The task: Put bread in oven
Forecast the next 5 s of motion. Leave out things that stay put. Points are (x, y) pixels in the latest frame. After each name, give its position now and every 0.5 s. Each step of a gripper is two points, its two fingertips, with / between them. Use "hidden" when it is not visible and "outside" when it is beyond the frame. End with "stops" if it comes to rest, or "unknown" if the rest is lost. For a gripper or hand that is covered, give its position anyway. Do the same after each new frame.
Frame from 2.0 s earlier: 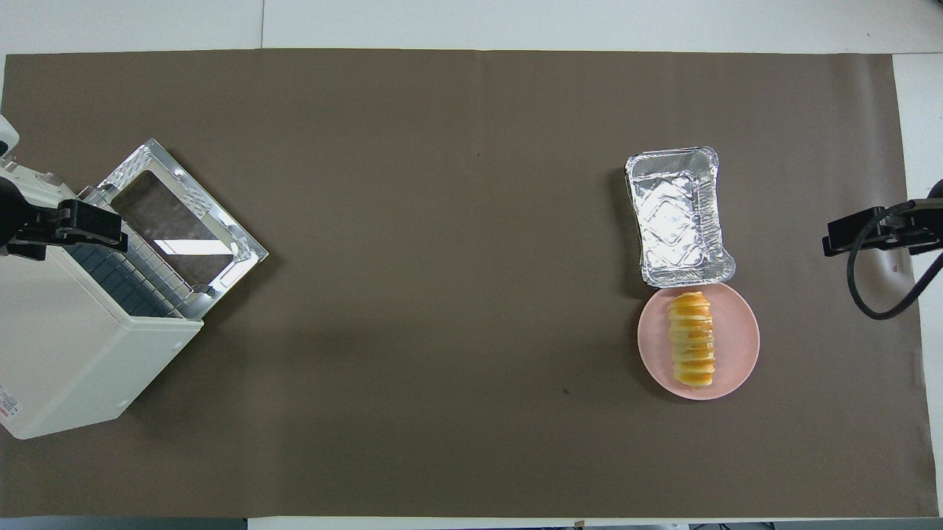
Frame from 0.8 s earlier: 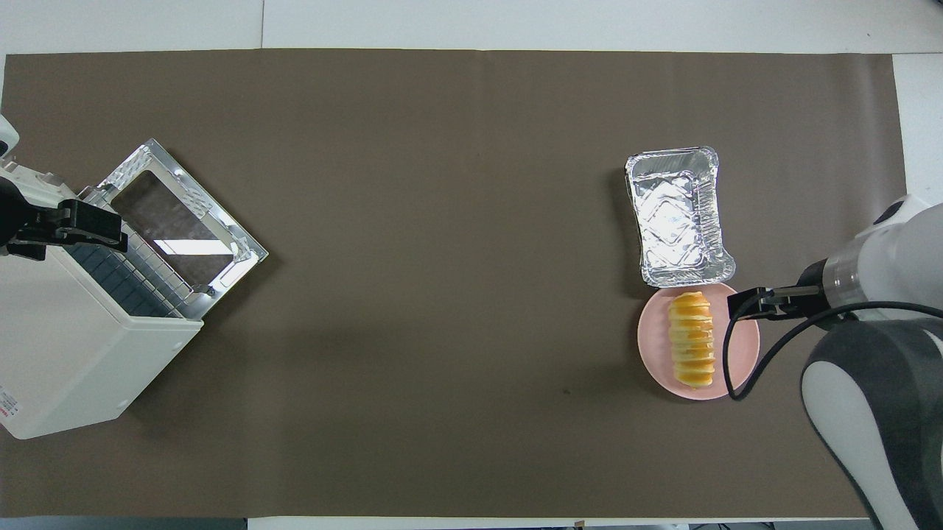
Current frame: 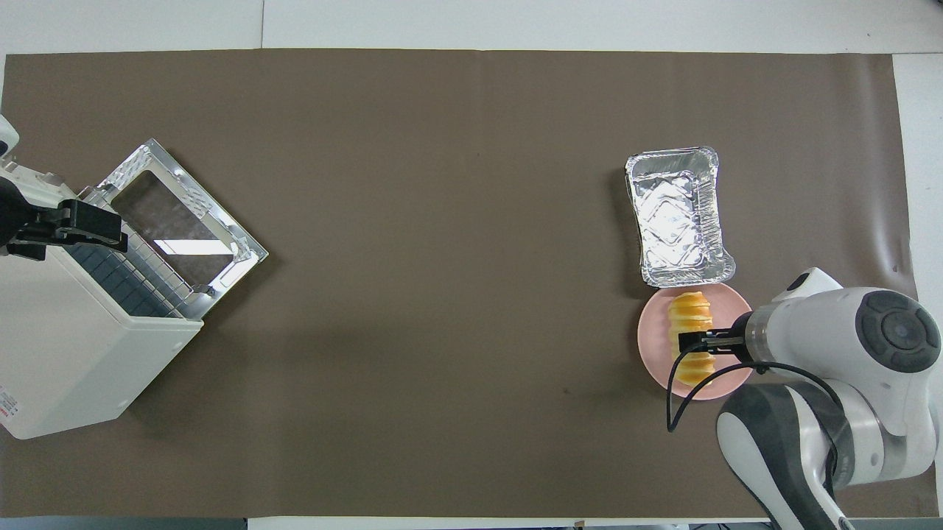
yellow ridged bread loaf: (693, 340) (693, 340) (687, 341) (702, 322) (725, 277) (705, 230) (682, 216) (672, 218) stops
robot's right gripper: (748, 341)/(690, 342) (727, 334)/(674, 334) (700, 334)/(675, 335) (697, 331)/(681, 330) (746, 265)/(727, 266) (716, 211)/(697, 212) (696, 214)/(666, 216) (704, 215)/(653, 219) (735, 196)/(682, 202) (755, 209)/(705, 212) (744, 224)/(712, 225)

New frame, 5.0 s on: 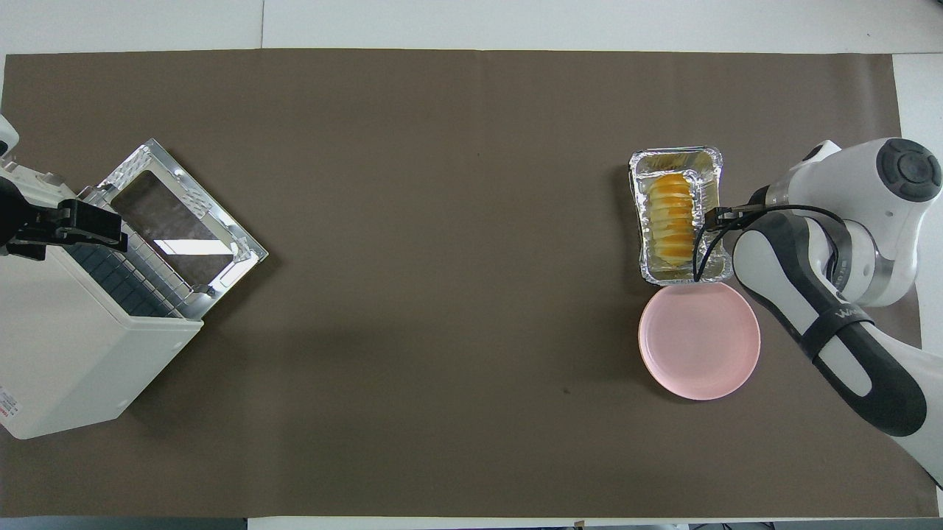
yellow ridged bread loaf: (672, 218) (675, 211) (636, 184) (556, 172) (476, 188) (447, 200) stops
aluminium foil tray: (681, 215) (685, 207) (640, 180) (556, 169) (473, 186) (444, 198) stops
robot's left gripper: (117, 242)/(39, 251) (117, 242)/(39, 251) (117, 242)/(39, 251) (117, 242)/(39, 251) (109, 243)/(31, 252) (109, 242)/(31, 252) (116, 237)/(37, 246) (217, 214)/(141, 209) (379, 190)/(311, 185) (474, 205)/(414, 201) (509, 218)/(456, 217)
robot's right gripper: (746, 224)/(711, 225) (722, 218)/(721, 218) (695, 181)/(694, 181) (598, 183)/(597, 183) (510, 203)/(509, 203) (481, 210)/(481, 210) (502, 214)/(467, 212) (588, 195)/(527, 198) (703, 234)/(632, 238) (835, 274)/(755, 266) (873, 265)/(794, 262)

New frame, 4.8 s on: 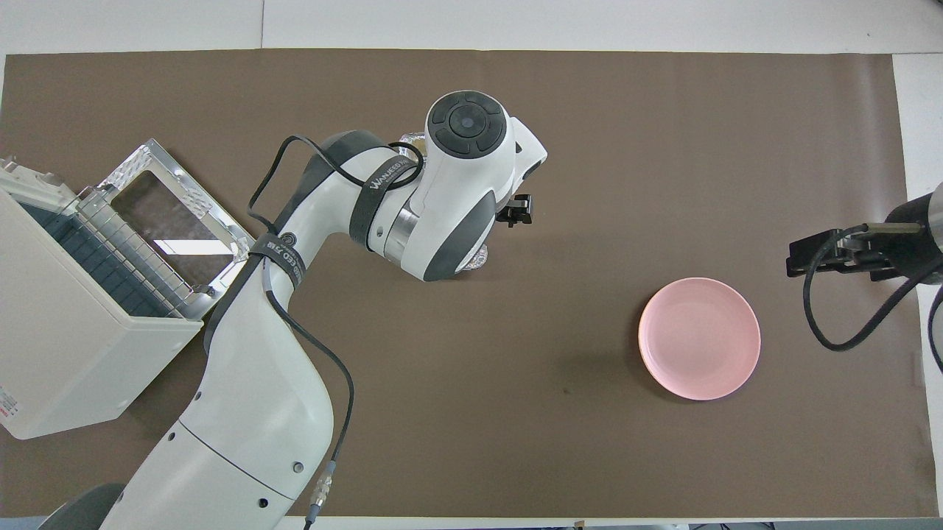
yellow ridged bread loaf: (443, 205) (443, 205) (443, 205) (444, 205) (440, 200) (393, 174) (290, 182) (194, 197) (153, 207) (123, 226) (101, 244)
aluminium foil tray: (443, 202) (443, 202) (443, 202) (444, 202) (440, 196) (392, 172) (287, 179) (188, 196) (145, 205) (118, 225) (98, 242)
robot's left gripper: (508, 219)/(452, 215) (512, 227)/(465, 228) (507, 229)/(474, 230) (496, 234)/(475, 235) (483, 229)/(482, 229) (441, 199)/(440, 200) (336, 178)/(335, 178) (244, 181)/(244, 182) (205, 189)/(205, 190) (165, 209)/(164, 210) (156, 234)/(155, 235)
robot's right gripper: (872, 271)/(793, 267) (875, 262)/(797, 259) (878, 259)/(800, 255) (882, 233)/(803, 230) (878, 231)/(799, 234) (874, 242)/(796, 246) stops

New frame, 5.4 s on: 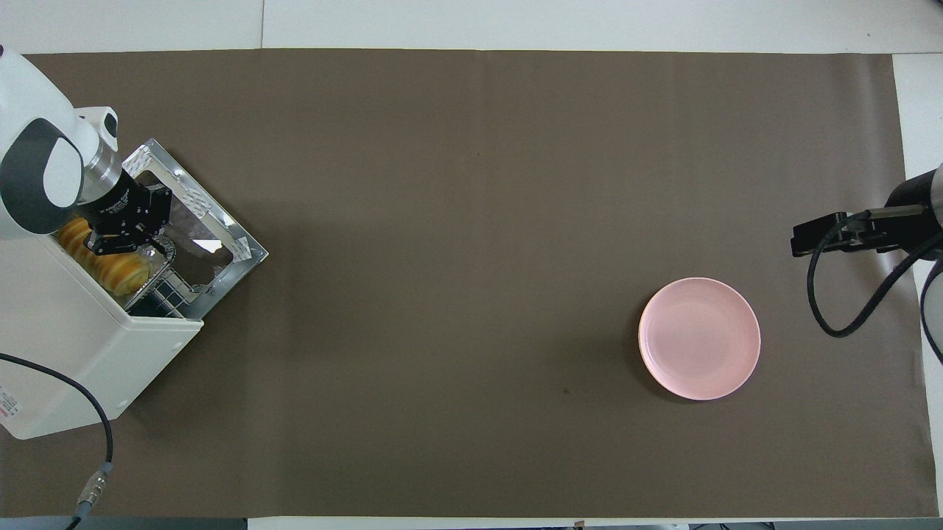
robot's left gripper: (158, 245)/(157, 246) (159, 254)/(158, 255) (157, 257)/(156, 257) (158, 260)/(151, 265) (173, 231)/(124, 267) (171, 206)/(110, 232) (155, 194)/(84, 204) (92, 243)/(11, 246) (120, 246)/(40, 242) (119, 259)/(41, 251) (120, 256)/(43, 247)

